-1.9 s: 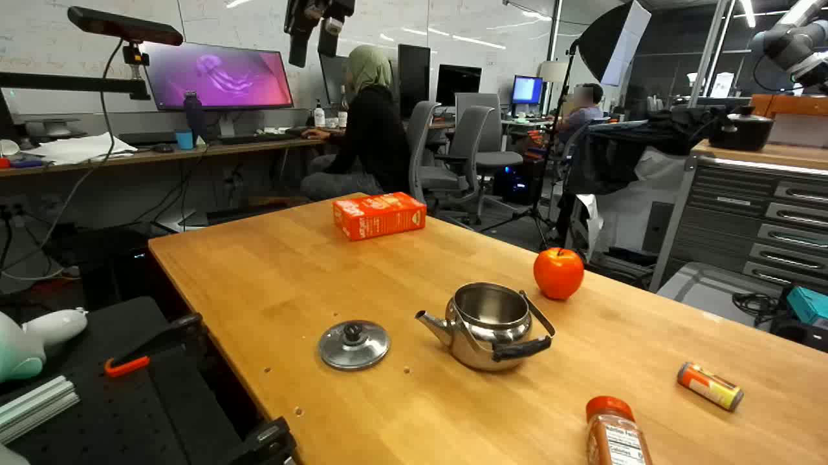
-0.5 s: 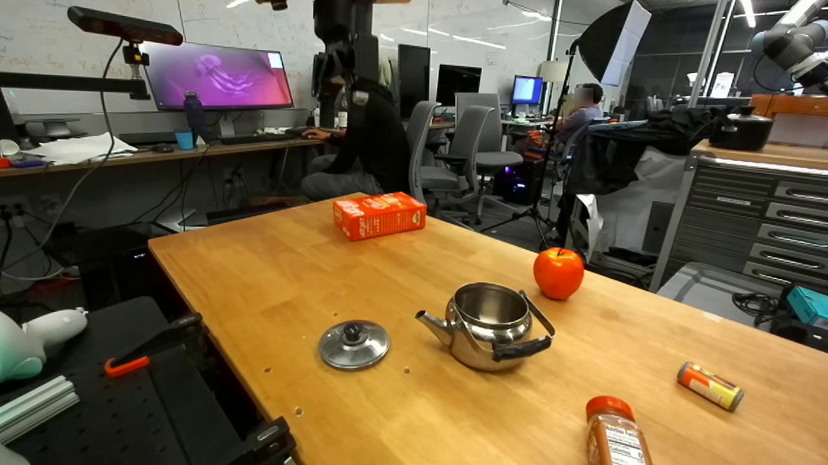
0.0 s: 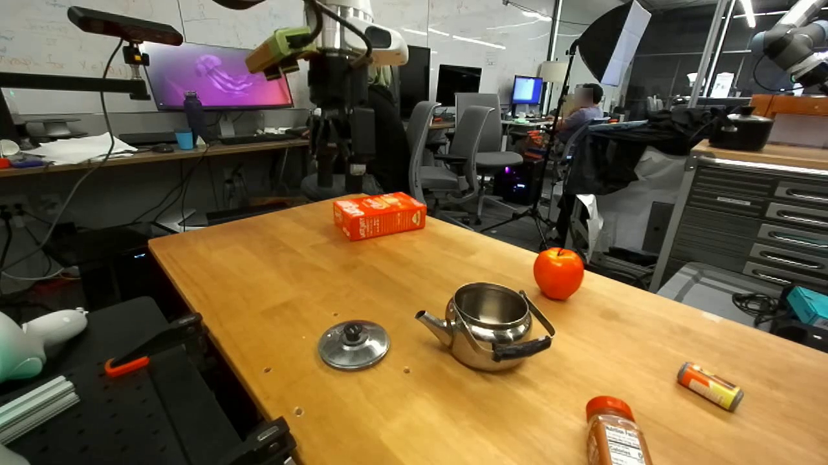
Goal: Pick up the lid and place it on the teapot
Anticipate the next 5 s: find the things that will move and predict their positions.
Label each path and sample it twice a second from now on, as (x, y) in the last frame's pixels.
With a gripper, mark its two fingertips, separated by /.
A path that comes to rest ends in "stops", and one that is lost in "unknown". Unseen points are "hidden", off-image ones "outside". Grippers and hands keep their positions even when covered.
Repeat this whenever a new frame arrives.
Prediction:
round metal lid with black knob: (353, 344) (353, 344) (353, 344) (353, 344) (353, 343) (355, 341) (356, 339) (358, 337) (359, 320) (370, 284) (390, 253)
gripper: (354, 192)/(327, 187) (359, 235)/(331, 221) (374, 270)/(341, 251) (373, 304)/(336, 281) (368, 330)/(332, 304) (362, 346)/(333, 322) (359, 335)/(348, 326) (361, 333)/(350, 325) (364, 317)/(353, 309) (372, 280)/(360, 274) (394, 246)/(382, 241)

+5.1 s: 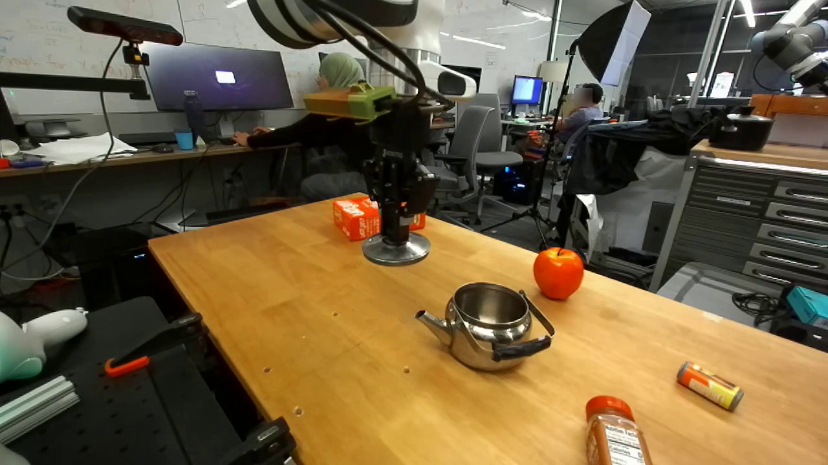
round metal lid with black knob: (396, 247) (422, 233) (445, 236) (463, 247) (480, 257) (488, 269) (491, 280) (491, 289) (491, 293) (492, 294) (496, 301)
gripper: (400, 242)/(389, 236) (426, 227)/(415, 221) (450, 231)/(439, 224) (469, 245)/(458, 237) (484, 254)/(473, 245) (493, 265)/(482, 256) (495, 279)/(484, 269) (495, 288)/(484, 278) (493, 293)/(484, 283) stops

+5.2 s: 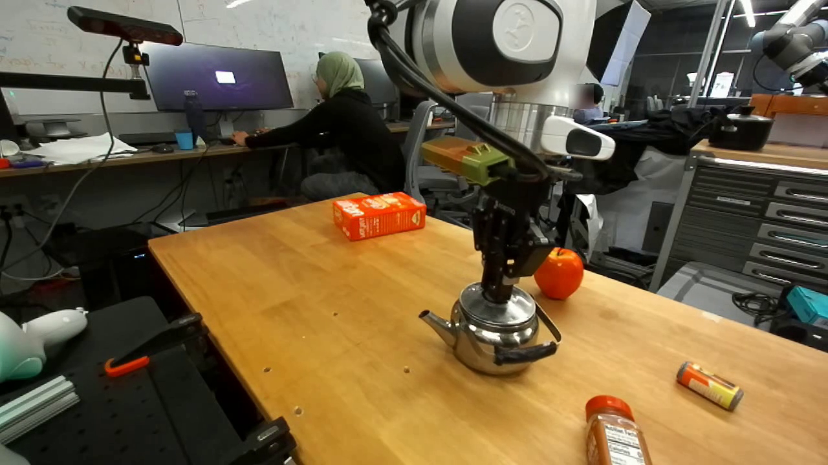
gripper: (501, 300)/(490, 290) (503, 304)/(491, 294) (513, 308)/(482, 284) (517, 304)/(477, 274) (494, 281)/(451, 256) (466, 249)/(419, 234) (437, 223)/(388, 211) (400, 207)/(352, 191) (367, 171)/(322, 159) (361, 146)/(315, 137) (361, 145)/(314, 135)

